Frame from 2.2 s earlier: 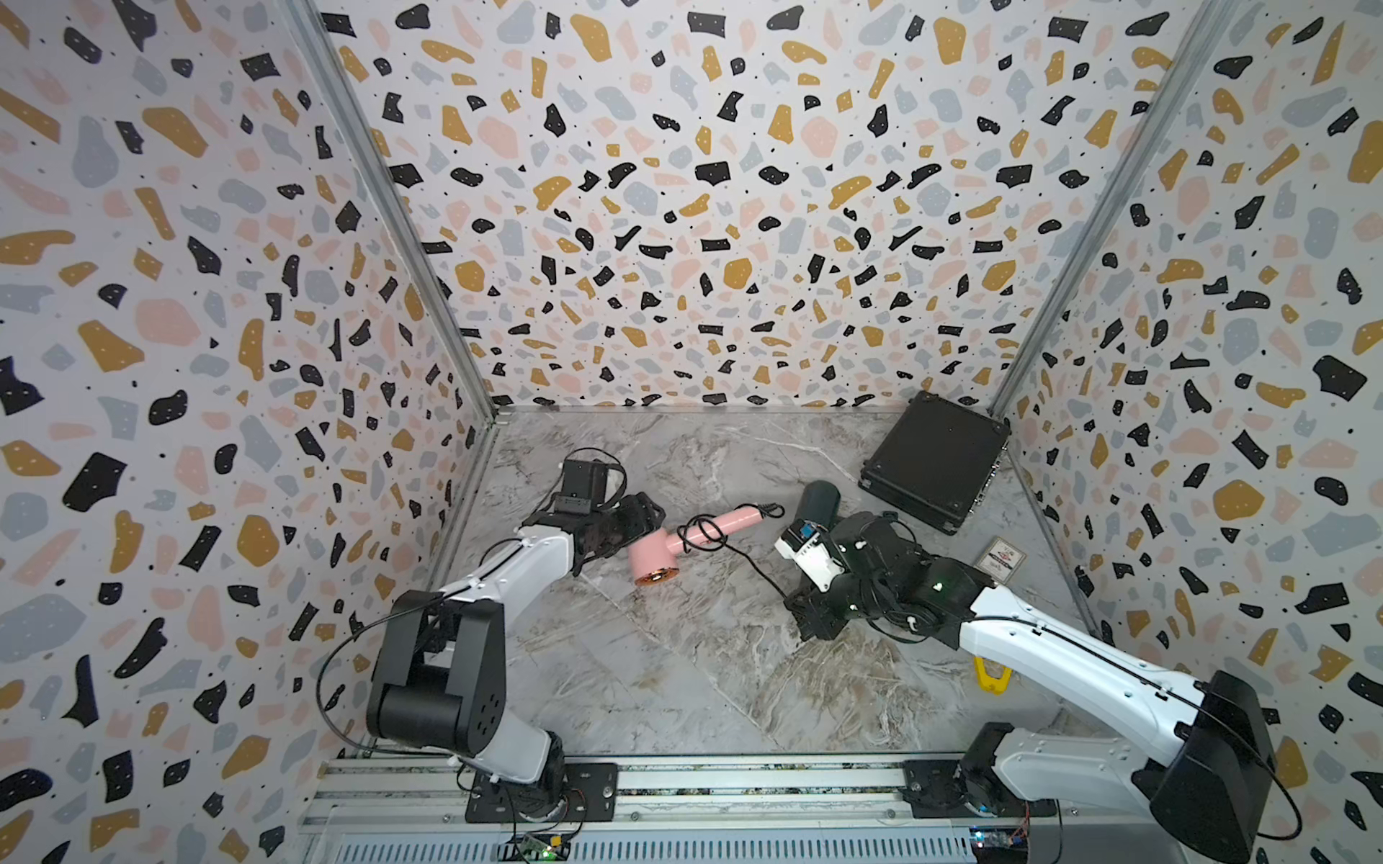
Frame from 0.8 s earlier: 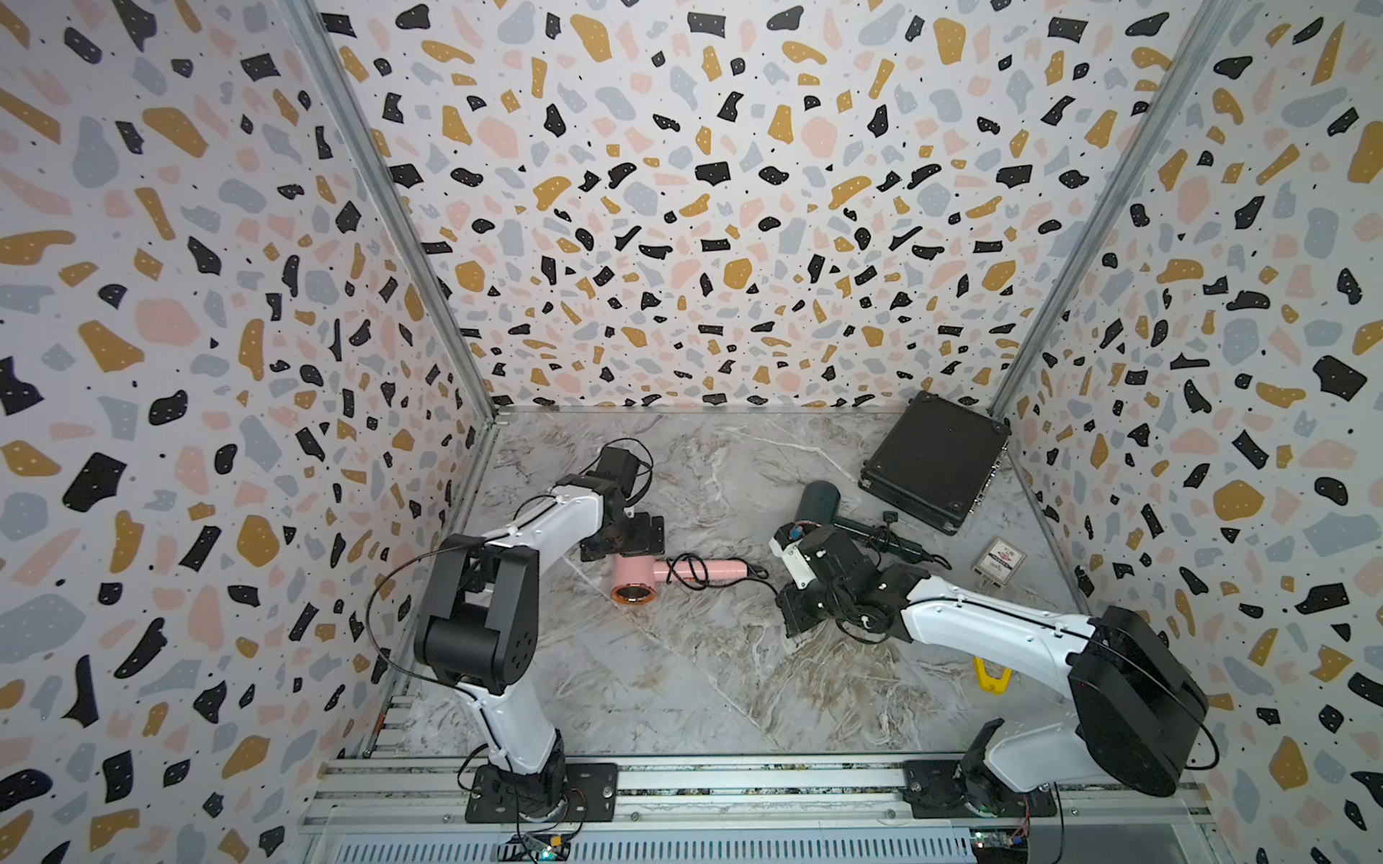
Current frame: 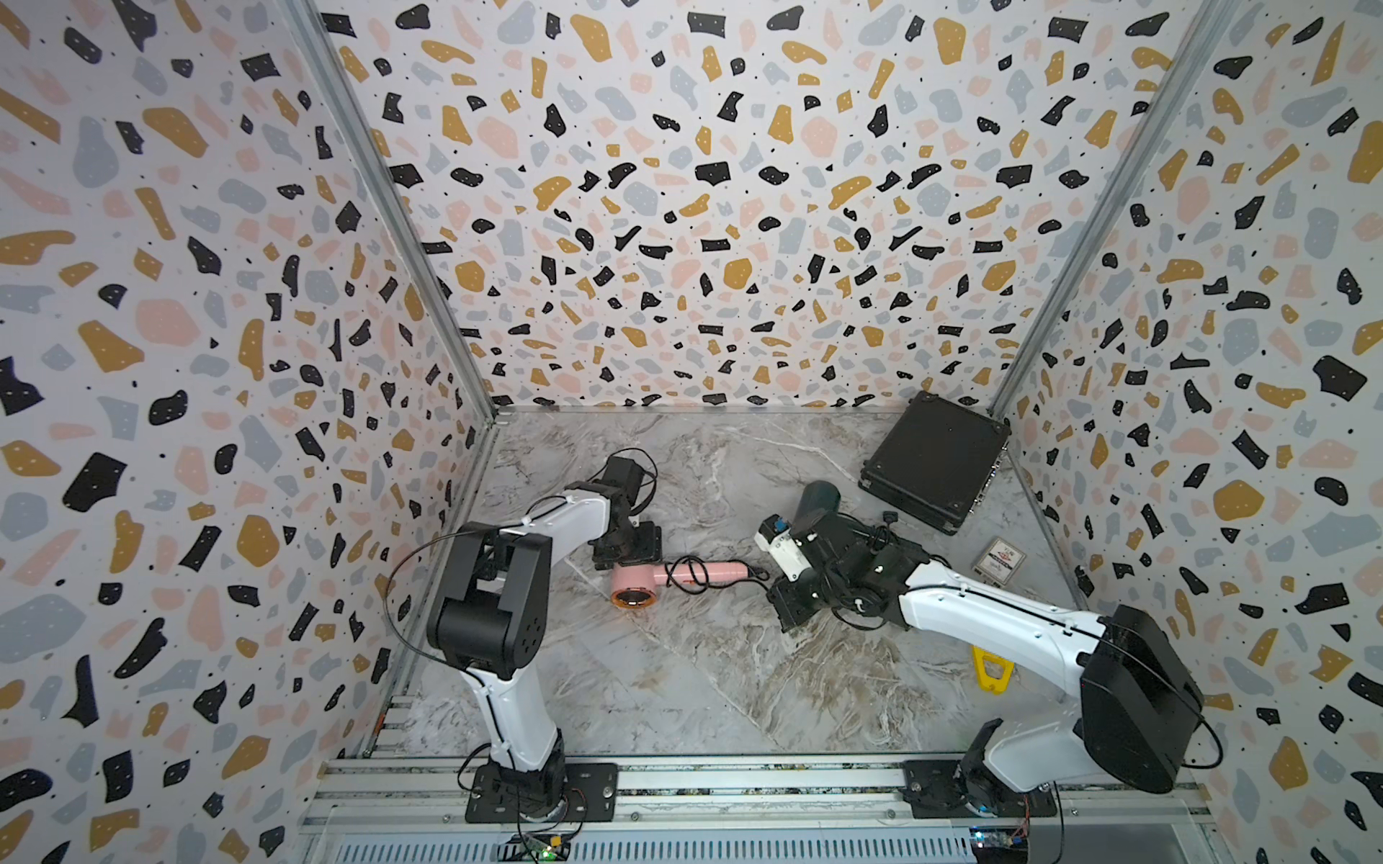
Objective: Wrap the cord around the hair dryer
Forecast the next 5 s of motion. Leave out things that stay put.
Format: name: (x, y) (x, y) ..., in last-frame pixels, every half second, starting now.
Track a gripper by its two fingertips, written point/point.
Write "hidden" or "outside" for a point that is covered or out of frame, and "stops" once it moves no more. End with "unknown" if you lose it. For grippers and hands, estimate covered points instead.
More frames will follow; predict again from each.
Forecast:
pink hair dryer with black cord: (670, 579) (669, 582) (666, 585) (682, 561) (699, 536) (687, 534) (675, 565) (668, 603) (673, 617) (671, 614) (668, 607)
left gripper: (653, 562)/(616, 566) (654, 565)/(615, 566) (651, 568)/(612, 568) (669, 538)/(636, 553) (683, 514)/(655, 542) (667, 527)/(640, 554) (662, 553)/(631, 563) (663, 581)/(627, 570) (669, 594)/(630, 581) (666, 589)/(627, 578) (661, 581)/(622, 572)
right gripper: (769, 596)/(778, 590) (753, 566)/(761, 559) (759, 528)/(766, 520) (772, 527)/(778, 518) (776, 536)/(782, 527) (755, 545)/(762, 536) (763, 542)/(773, 536) (780, 536)/(793, 534) (802, 586)/(815, 591) (801, 638)/(817, 648) (795, 691)/(815, 704)

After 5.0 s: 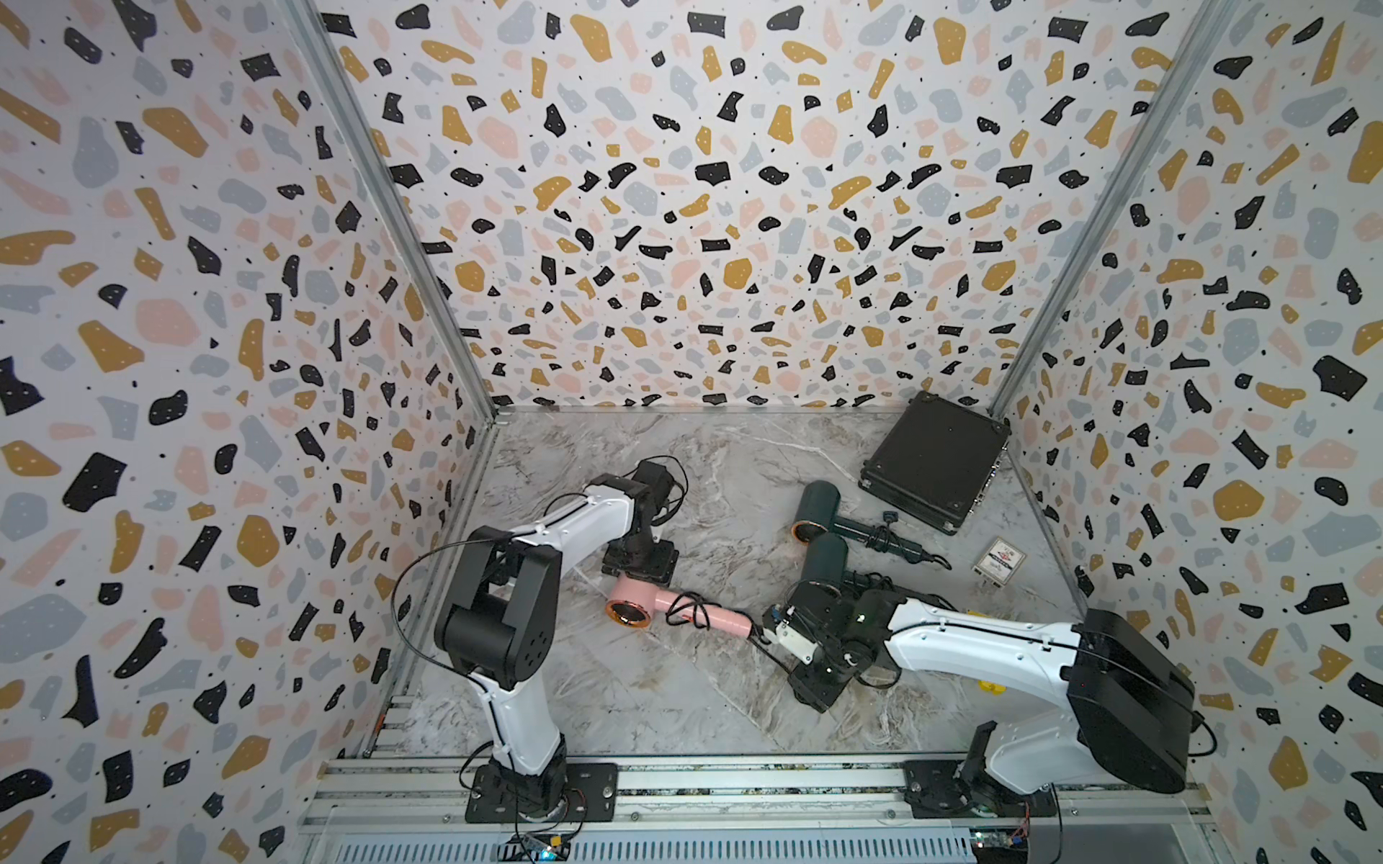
pink hair dryer with black cord: (668, 607) (670, 603) (674, 572) (669, 551) (670, 546) (677, 540) (689, 562) (708, 571) (714, 556) (702, 526) (687, 518)
left gripper: (661, 581)/(622, 572) (663, 579)/(625, 570) (659, 555)/(620, 557) (654, 541)/(619, 550) (654, 538)/(619, 549) (660, 533)/(625, 544) (675, 549)/(639, 551) (700, 544)/(668, 562) (706, 526)/(676, 557) (685, 505)/(654, 537) (666, 509)/(639, 539)
right gripper: (795, 691)/(815, 704) (789, 689)/(804, 702) (763, 663)/(771, 659) (738, 638)/(746, 630) (758, 573)/(766, 564) (773, 489)/(779, 480) (789, 457)/(794, 449) (789, 461)/(795, 452) (789, 482)/(795, 473) (783, 528)/(788, 519) (755, 576)/(762, 567)

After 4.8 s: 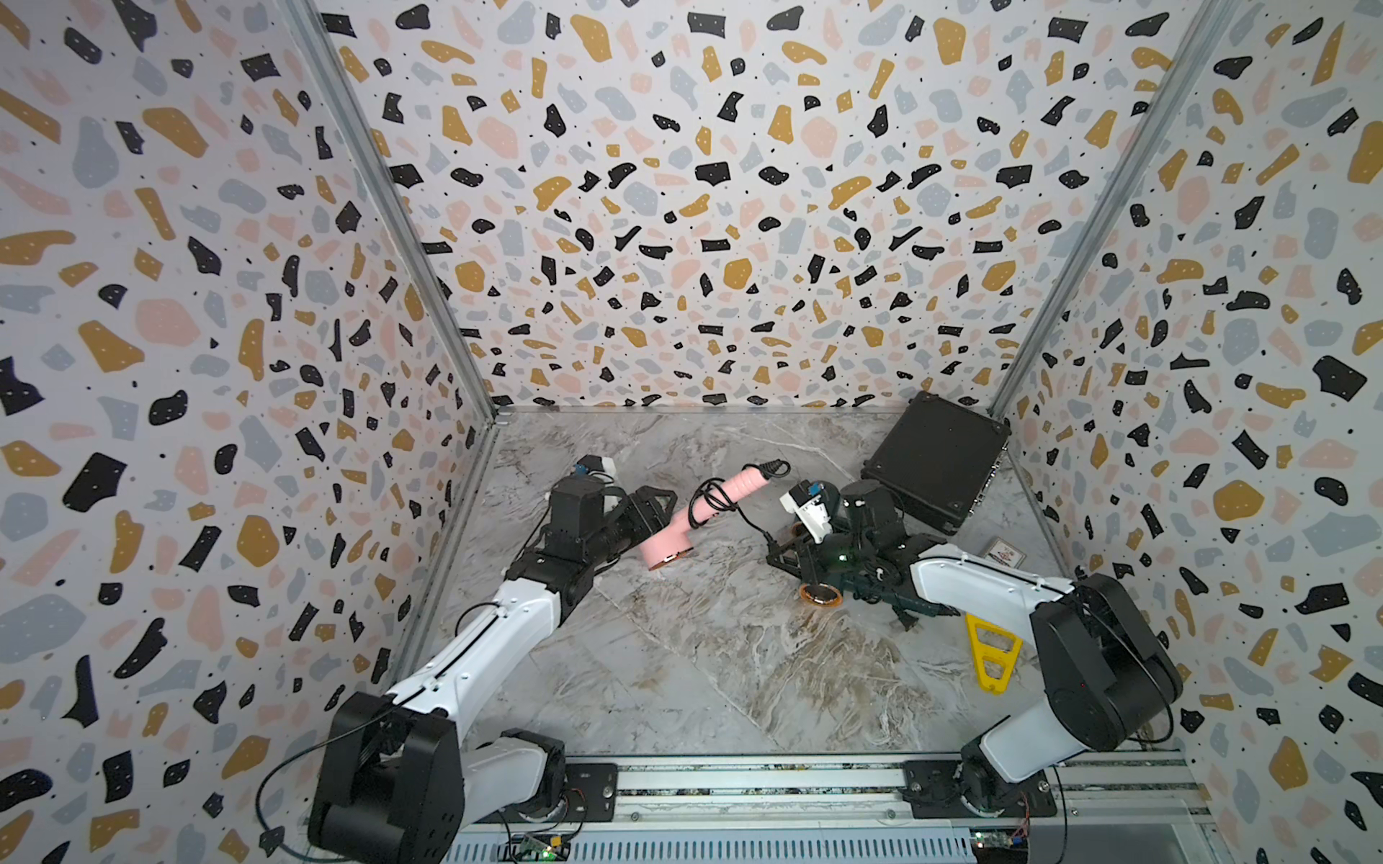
pink hair dryer with black cord: (696, 518) (678, 522) (680, 540) (688, 550) (702, 566) (710, 564) (713, 542) (704, 527) (677, 532) (674, 527) (686, 515)
left gripper: (674, 501)/(646, 534) (660, 520)/(632, 545) (671, 537)/(638, 549) (676, 543)/(644, 550) (687, 546)/(653, 555) (698, 534)/(669, 564) (695, 518)/(667, 554) (680, 512)/(653, 547) (652, 523)/(626, 554) (657, 518)/(624, 534) (678, 499)/(642, 505)
right gripper: (767, 562)/(774, 553) (741, 589)/(747, 580) (733, 578)/(740, 570) (749, 546)/(756, 537) (767, 523)/(774, 514) (780, 526)/(786, 518) (780, 520)/(786, 511) (768, 521)/(775, 512) (744, 537)/(752, 530) stops

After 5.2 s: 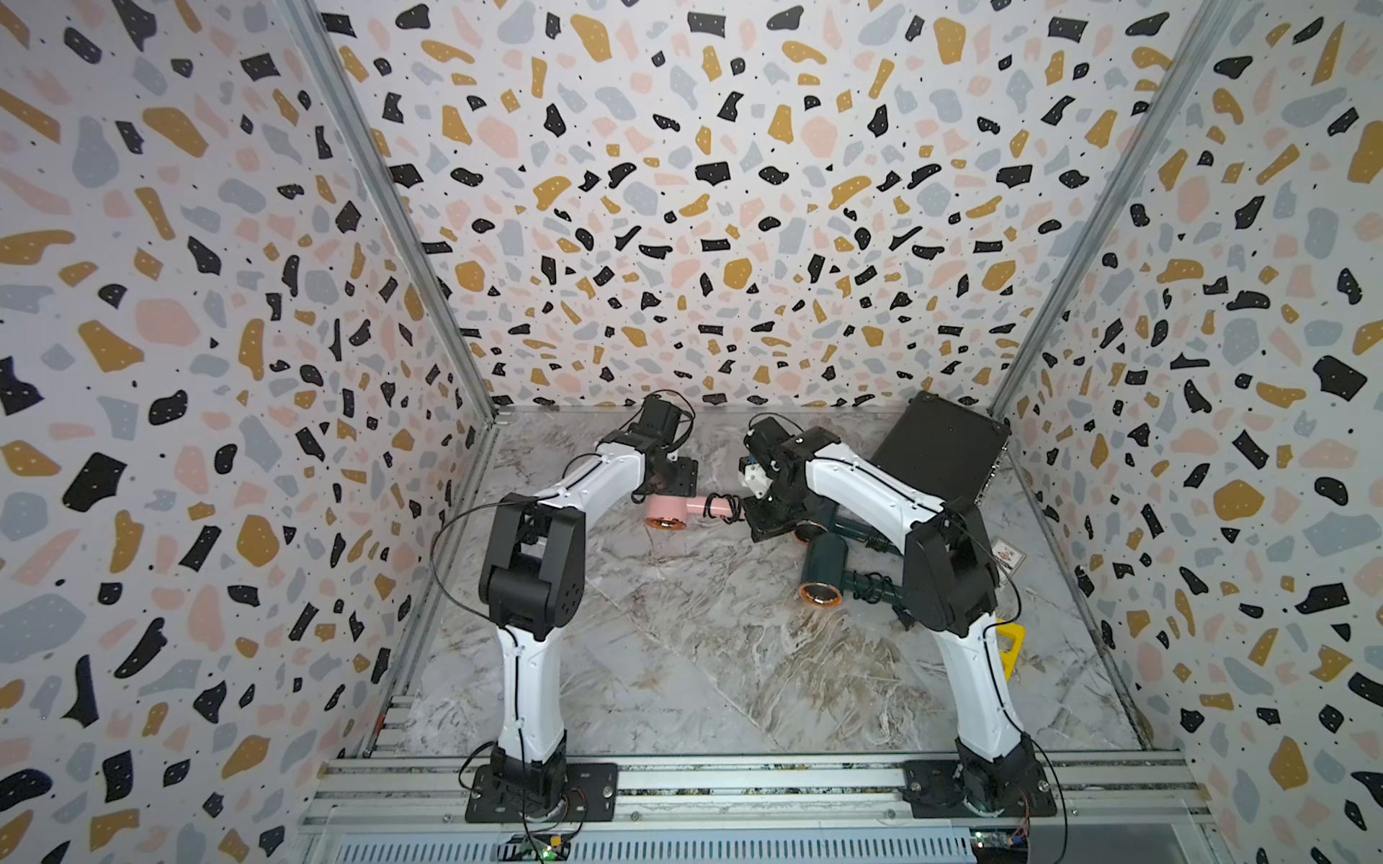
pink hair dryer with black cord: (691, 510) (692, 516) (693, 521) (694, 527) (692, 528) (689, 529) (685, 527) (687, 525) (696, 536) (706, 550) (704, 551)
right gripper: (750, 531)/(758, 527) (755, 529)/(764, 526) (760, 527)/(769, 524) (765, 525)/(774, 523) (768, 536)/(776, 534) (766, 539)/(775, 537) (765, 536)/(774, 534) (787, 532)/(796, 530) (797, 543)/(805, 541) (801, 558)/(810, 556) (788, 569)/(797, 567)

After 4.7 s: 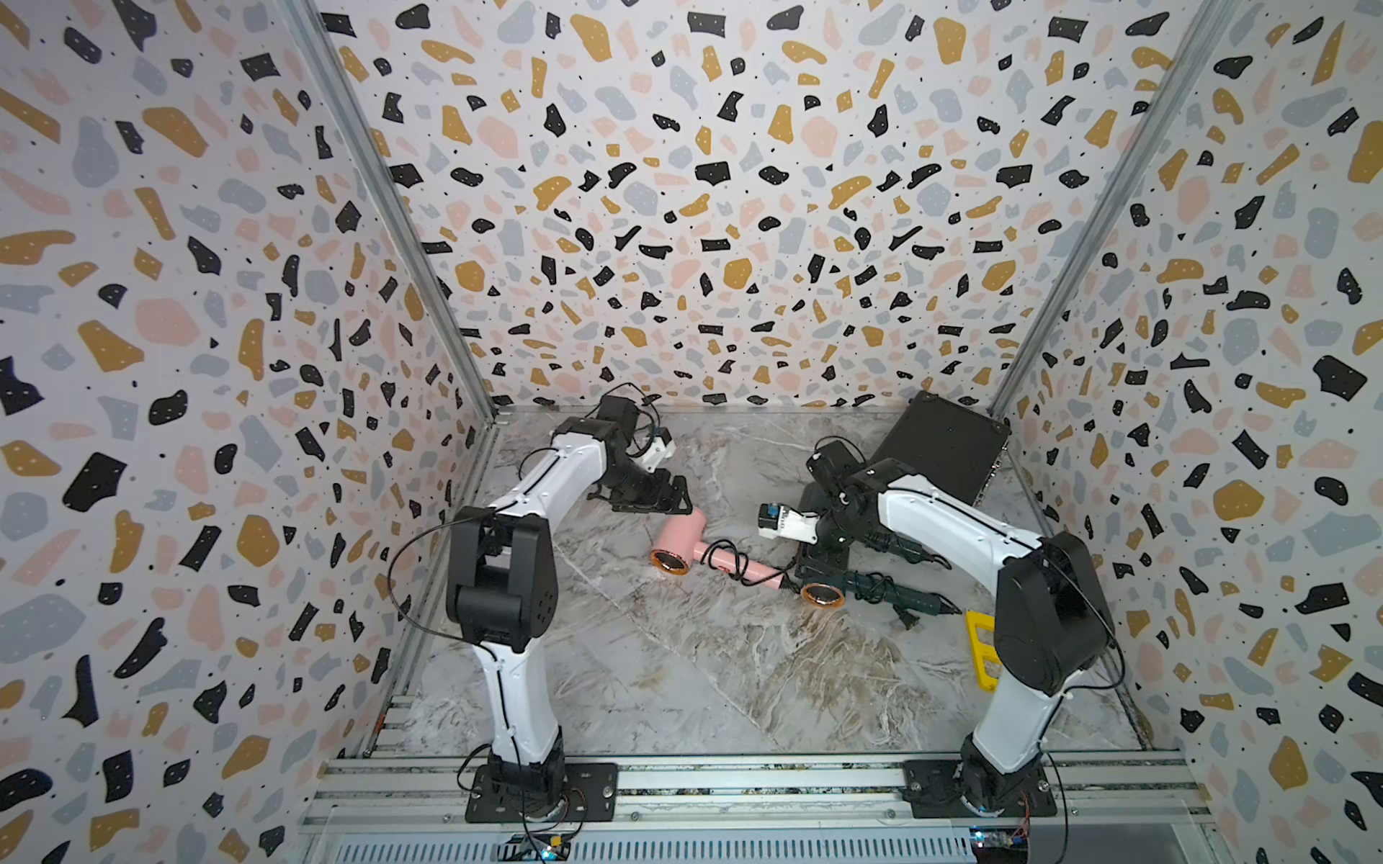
pink hair dryer with black cord: (707, 551) (702, 551) (698, 551) (698, 549) (698, 549) (705, 564) (712, 539) (706, 524) (694, 527) (685, 535) (678, 542)
left gripper: (691, 501)/(666, 514) (691, 511)/(660, 517) (691, 521)/(655, 521) (693, 517)/(657, 517) (694, 516)/(657, 516) (707, 531)/(674, 529) (705, 511)/(676, 531) (694, 498)/(665, 527) (678, 502)/(649, 534) (671, 516)/(641, 540) (670, 525)/(637, 540)
right gripper: (793, 568)/(802, 566) (785, 570)/(794, 568) (778, 572)/(787, 570) (776, 572)/(785, 570) (774, 572)/(782, 570) (769, 551)/(778, 549) (774, 540)/(783, 536) (772, 543)/(781, 539) (750, 555)/(758, 550) (733, 556)/(742, 553) (722, 551)/(730, 549)

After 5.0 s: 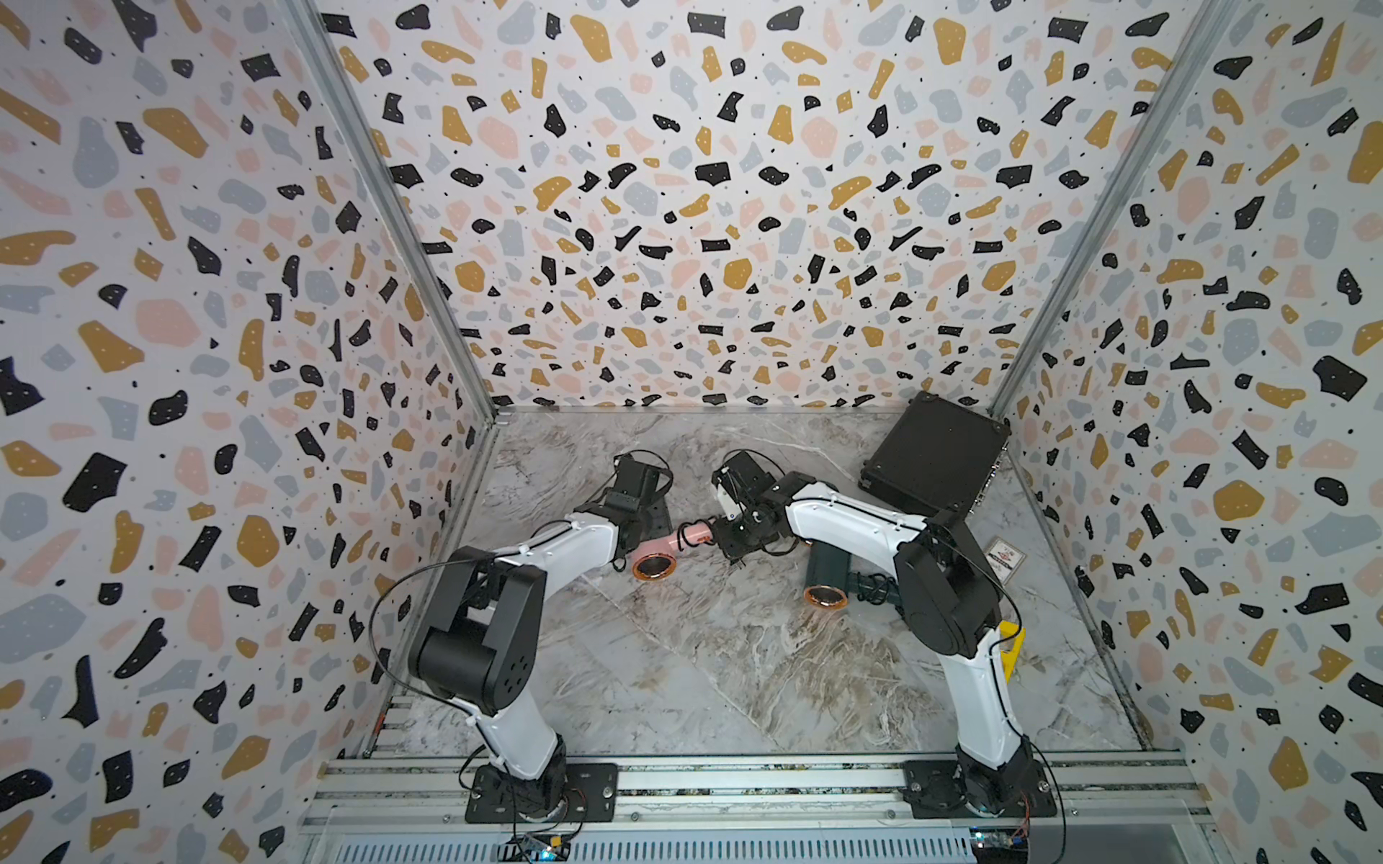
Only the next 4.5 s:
left gripper: (670, 525)/(637, 540) (693, 516)/(657, 522) (714, 523)/(679, 528) (729, 505)/(700, 515) (690, 476)/(678, 499) (617, 507)/(617, 539) (608, 533)/(608, 567) stops
right gripper: (722, 551)/(730, 549) (732, 540)/(741, 538) (738, 549)/(749, 552) (745, 535)/(759, 544) (789, 507)/(799, 527) (877, 517)/(883, 543) (906, 545)/(915, 571) (913, 553)/(922, 578) stops

